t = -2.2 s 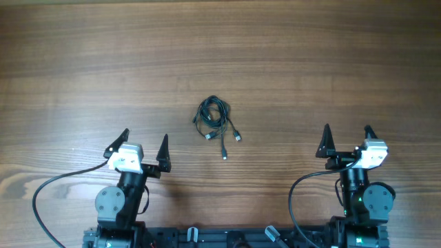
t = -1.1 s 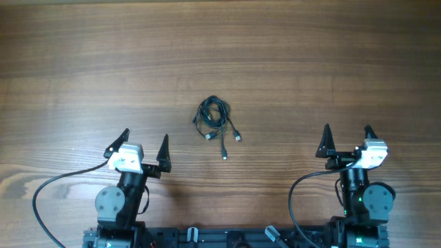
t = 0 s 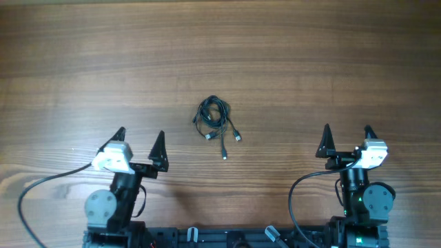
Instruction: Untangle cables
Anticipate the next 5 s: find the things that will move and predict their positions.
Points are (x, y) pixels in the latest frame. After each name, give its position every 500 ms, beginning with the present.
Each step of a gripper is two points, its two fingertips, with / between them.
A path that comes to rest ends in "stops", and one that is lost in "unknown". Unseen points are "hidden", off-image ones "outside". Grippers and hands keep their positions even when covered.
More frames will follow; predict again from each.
tangled black cables: (214, 120) (214, 120) (214, 120) (215, 120) (216, 122) (221, 116) (221, 117) (222, 124) (224, 132) (225, 141) (233, 142)
robot's left gripper: (124, 128)/(161, 131) (128, 85)/(164, 81) (180, 74)/(204, 77) (199, 97)/(212, 99) (201, 110)/(202, 110) (194, 129)/(218, 112) (197, 115)/(201, 114) (190, 115)/(191, 115) (201, 122)/(201, 122) (213, 129)/(213, 129) (223, 125)/(223, 125)
robot's right gripper: (327, 125)/(365, 127) (327, 125)/(365, 127) (327, 125)/(365, 127) (327, 125)/(365, 127) (327, 125)/(365, 127) (327, 125)/(365, 127) (327, 125)/(365, 127) (327, 125)/(365, 127) (327, 124)/(355, 128) (289, 158)/(294, 142) (284, 130)/(290, 119)

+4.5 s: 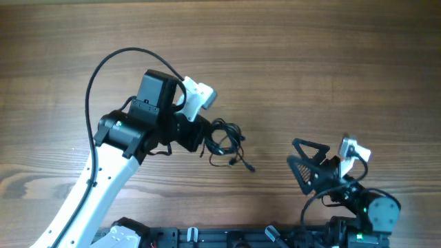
tangled black cables: (225, 141) (233, 142) (240, 143) (239, 140) (239, 136) (240, 136) (239, 141) (243, 146) (245, 143) (238, 136) (244, 138)
robot's left gripper: (213, 129)/(213, 129) (223, 125)/(223, 125) (236, 132)/(236, 132) (233, 107)/(233, 107) (234, 106)/(234, 106) (244, 108)/(244, 108) (247, 114)/(258, 115) (244, 118)/(253, 122) (214, 126)/(214, 126) (187, 126)/(187, 125) (172, 139)/(200, 117)
robot's right gripper: (289, 158)/(294, 142) (284, 130)/(290, 119) (258, 133)/(260, 124) (257, 140)/(257, 140) (258, 147)/(257, 131) (251, 135)/(255, 126) (253, 129)/(253, 129) (257, 139)/(257, 139) stops

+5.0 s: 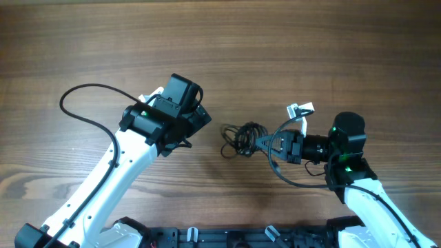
tangled black cables: (245, 138) (248, 128) (250, 117) (262, 114) (276, 113) (283, 112) (282, 111) (281, 112) (278, 114) (279, 115) (285, 115)
robot's left gripper: (172, 139)/(201, 116) (186, 123)/(219, 114) (166, 138)/(190, 111) (200, 138)/(230, 130) (211, 140)/(244, 136) (208, 144)/(233, 144) (251, 141)/(274, 149) (267, 141)/(283, 153) (270, 136)/(287, 148) (282, 125)/(300, 136) (287, 126)/(288, 126)
robot's right gripper: (257, 141)/(257, 141) (257, 156)/(257, 156) (263, 112)/(263, 112) (268, 100)/(268, 100) (288, 89)/(288, 89) (299, 95)/(298, 95) (296, 96)/(296, 97) (296, 96)/(295, 98) (290, 101)/(290, 101) stops

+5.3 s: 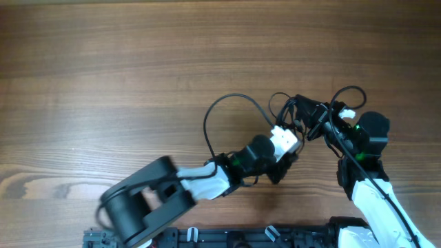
tangled black cables: (289, 116) (293, 128) (289, 137) (284, 143) (277, 142) (265, 135) (253, 129) (243, 126) (241, 136) (248, 150) (256, 153)
robot's left gripper: (298, 160)/(298, 160) (251, 166)/(254, 175) (218, 117)/(251, 136) (256, 131)/(282, 155) (272, 134)/(272, 135) (243, 107)/(243, 107) (250, 124)/(250, 124) (226, 117)/(226, 117) (228, 144)/(228, 144) (236, 155)/(236, 155) (253, 159)/(253, 160)
robot's right gripper: (298, 96)/(298, 96) (305, 97)/(305, 98) (291, 105)/(291, 105) (280, 116)/(280, 116) (281, 110)/(279, 123) (263, 123)/(273, 133) (270, 127)/(285, 145) (258, 127)/(274, 138) (247, 149)/(255, 133) (263, 149)/(265, 126) (265, 151)/(263, 137)

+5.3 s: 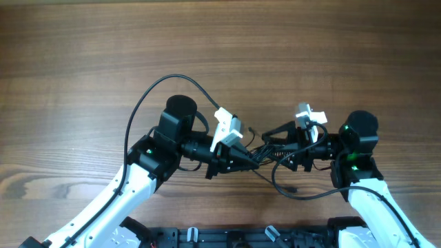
tangled black cables: (262, 155) (260, 147) (261, 136) (264, 131) (270, 125) (271, 126) (265, 122) (257, 114) (236, 113) (236, 133) (249, 138)
robot's left gripper: (259, 165)/(259, 166) (258, 136)/(264, 165) (219, 116)/(245, 115) (227, 117)/(247, 127) (234, 117)/(257, 120) (253, 118)/(265, 117) (256, 116)/(256, 116) (252, 109)/(253, 109) (215, 91)/(215, 91) (227, 116)/(228, 116) (241, 123)/(241, 123)
robot's right gripper: (264, 151)/(263, 138) (264, 130)/(264, 129) (270, 129)/(270, 129) (271, 135)/(271, 135) (279, 119)/(279, 120) (279, 120)/(279, 120) (275, 117)/(281, 124) (258, 134)/(260, 133) (253, 153)/(262, 155) (274, 126)/(284, 136) (272, 126)/(277, 127)

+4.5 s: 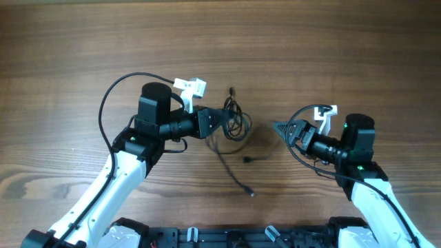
tangled black cables: (236, 133) (249, 138) (249, 139) (258, 140) (256, 135) (249, 138) (249, 134) (246, 132) (243, 134) stops
robot's left gripper: (227, 116)/(228, 116) (241, 123)/(241, 123) (243, 125)/(243, 125) (234, 122)/(234, 122) (215, 117)/(230, 126) (224, 139)/(250, 133) (202, 162)/(230, 150) (160, 144)/(185, 125) (169, 129)/(192, 112) (160, 142)/(175, 114) (158, 148)/(174, 119)
robot's right gripper: (274, 126)/(284, 136) (272, 126)/(277, 127) (259, 133)/(261, 133) (295, 143)/(296, 143) (289, 125)/(289, 125) (266, 129)/(266, 129) (304, 98)/(304, 98) (314, 106)/(319, 115) (263, 118)/(271, 118) (204, 144)/(210, 139) (202, 150)/(206, 146)

